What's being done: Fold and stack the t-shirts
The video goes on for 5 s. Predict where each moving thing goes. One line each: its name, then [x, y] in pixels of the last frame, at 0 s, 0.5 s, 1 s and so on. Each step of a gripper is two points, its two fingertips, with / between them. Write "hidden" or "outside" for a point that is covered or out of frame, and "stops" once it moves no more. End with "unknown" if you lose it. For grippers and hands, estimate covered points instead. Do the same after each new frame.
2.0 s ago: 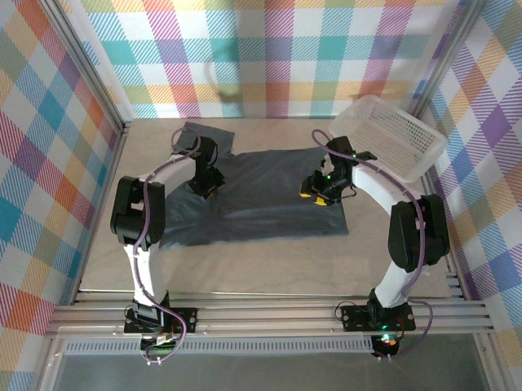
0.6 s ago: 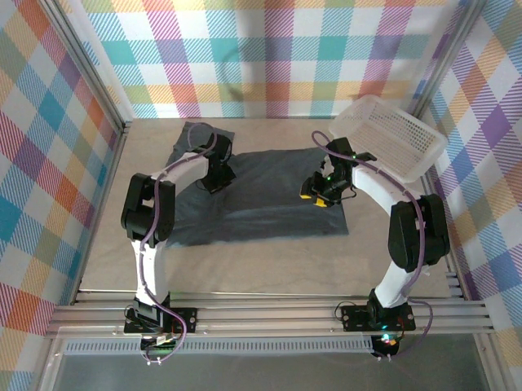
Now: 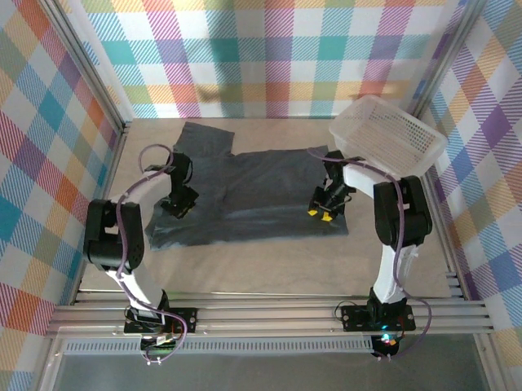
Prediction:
dark gray t-shirt: [243, 194] [235, 208] [230, 215] [225, 219] stops
robot's left gripper: [186, 213]/[189, 210] [175, 239]/[177, 237] [162, 248]/[164, 245] [152, 237]/[157, 230] [174, 156]/[181, 148] [171, 145]/[178, 137] [166, 147]/[175, 139] [165, 145]/[173, 137] [173, 152]/[178, 148] [174, 151]/[174, 151] [164, 150]/[164, 150]
robot's right gripper: [312, 214]/[321, 218] [306, 230]/[316, 231] [298, 247]/[308, 248] [298, 226]/[311, 228] [303, 168]/[315, 170] [311, 165]/[319, 166] [308, 171]/[313, 173] [309, 173]/[309, 173] [308, 174]/[309, 174] [307, 173]/[308, 173] [305, 163]/[306, 163]

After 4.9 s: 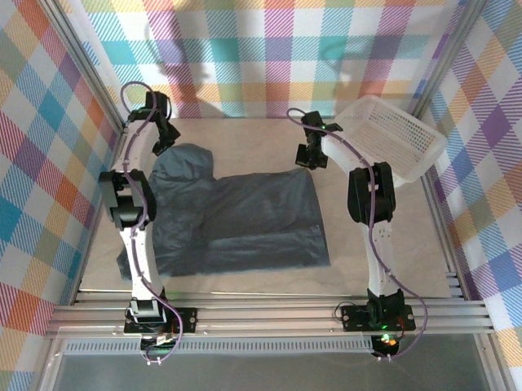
dark gray t-shirt: [224, 219] [226, 222] [227, 229] [228, 237] [228, 238] [228, 239] [228, 239] [228, 239] [244, 230] [247, 222] [247, 218]
robot's left gripper: [166, 146]/[167, 145] [159, 180]/[159, 180] [140, 223]/[140, 223] [128, 234]/[128, 234] [133, 247]/[133, 247] [132, 251]/[133, 251] [133, 259]/[140, 249] [149, 216]/[151, 214] [177, 208]/[177, 207] [178, 194]/[179, 193] [187, 201]/[195, 194]
robot's right gripper: [306, 165]/[306, 165] [310, 165]/[311, 165] [315, 189]/[315, 189] [316, 201]/[317, 201] [318, 213]/[318, 213] [323, 215]/[323, 216] [320, 218]/[331, 219] [304, 209]/[308, 210] [328, 198]/[331, 199] [332, 188]/[337, 189] [328, 205]/[333, 206]

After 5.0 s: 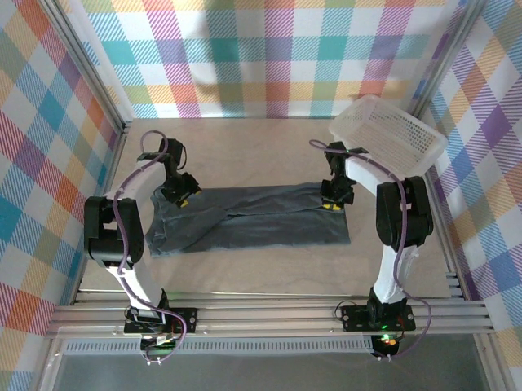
robot's left gripper: [187, 202]/[196, 194] [205, 212]/[216, 207] [213, 218]/[216, 217] [221, 241]/[226, 236] [205, 212]/[208, 209] [198, 226]/[203, 223] [203, 237]/[208, 235] [207, 262]/[211, 260] [196, 235]/[204, 229] [196, 236]/[201, 233] [183, 265]/[186, 263]
robot's right gripper: [329, 206]/[333, 207] [330, 202]/[336, 203] [331, 203]/[337, 204] [331, 203]/[336, 204] [330, 204]/[336, 206] [330, 204]/[336, 206] [329, 204]/[335, 206] [329, 204]/[335, 206] [329, 204]/[335, 206] [328, 206]/[334, 207] [301, 187]/[307, 190]

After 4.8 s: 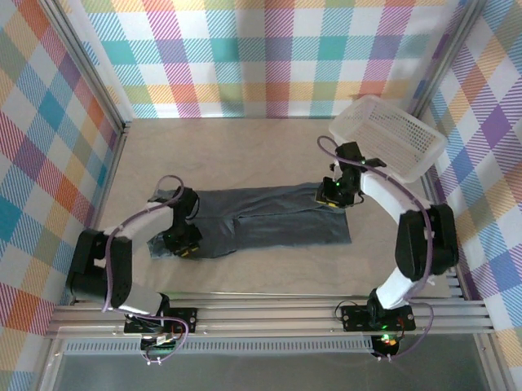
dark gray t-shirt: [246, 221] [243, 222] [243, 222] [243, 222] [243, 222] [245, 221] [247, 219] [247, 219] [246, 218] [245, 218] [253, 210]
robot's left gripper: [187, 252]/[192, 250] [185, 271]/[188, 269] [159, 237]/[166, 230] [162, 236]/[168, 229] [164, 231]/[168, 227] [164, 226]/[165, 226] [162, 204]/[162, 203] [163, 202]/[163, 202] [162, 195]/[163, 194] [154, 200]/[162, 192] [187, 229]/[190, 223]
robot's right gripper: [319, 200]/[326, 202] [297, 185]/[302, 189] [281, 187]/[286, 190] [280, 188]/[285, 191] [280, 189]/[285, 193] [280, 189]/[285, 193] [279, 188]/[284, 192] [280, 189]/[286, 193] [280, 190]/[286, 194] [288, 193]/[295, 196] [315, 195]/[323, 197]

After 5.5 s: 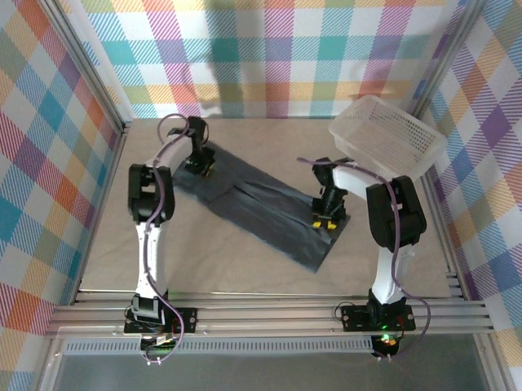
dark gray t-shirt: [260, 203] [263, 200] [266, 199] [267, 200] [267, 200] [267, 198] [266, 189] [266, 175] stops
robot's left gripper: [208, 174]/[210, 169] [263, 149]/[265, 145] [244, 146]/[249, 140] [217, 271]/[228, 266] [225, 277]/[234, 273] [238, 268]/[239, 268] [238, 236]/[238, 236] [235, 187]/[235, 186] [234, 180]/[239, 175] [221, 212]/[229, 202] [237, 216]/[242, 208]
robot's right gripper: [318, 226]/[327, 228] [275, 255]/[284, 258] [289, 228]/[299, 234] [302, 259]/[313, 264] [296, 273]/[307, 276] [298, 268]/[298, 268] [294, 237]/[294, 237] [292, 187]/[292, 187] [288, 177]/[295, 182] [298, 191]/[310, 198] [293, 211]/[302, 219]

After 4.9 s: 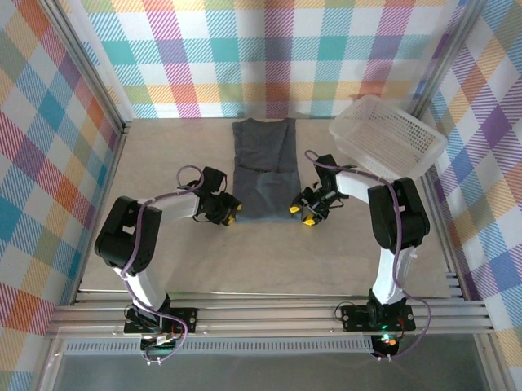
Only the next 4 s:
dark gray t-shirt: [266, 172] [266, 171] [260, 174] [258, 189] [258, 178] [257, 174] [257, 174] [252, 168] [206, 156]
robot's left gripper: [234, 218]/[239, 209] [239, 213]/[240, 212] [239, 215]/[239, 214] [234, 220]/[234, 220] [225, 175]/[225, 174] [220, 167]/[226, 156] [255, 213]/[261, 196] [264, 193]/[264, 189] [206, 169]/[206, 168]
robot's right gripper: [293, 211]/[303, 220] [296, 211]/[296, 211] [296, 208]/[296, 208] [296, 208]/[297, 209] [285, 162]/[285, 162] [291, 146]/[297, 155] [306, 177]/[312, 184] [307, 193]/[313, 199] [309, 199]/[315, 206]

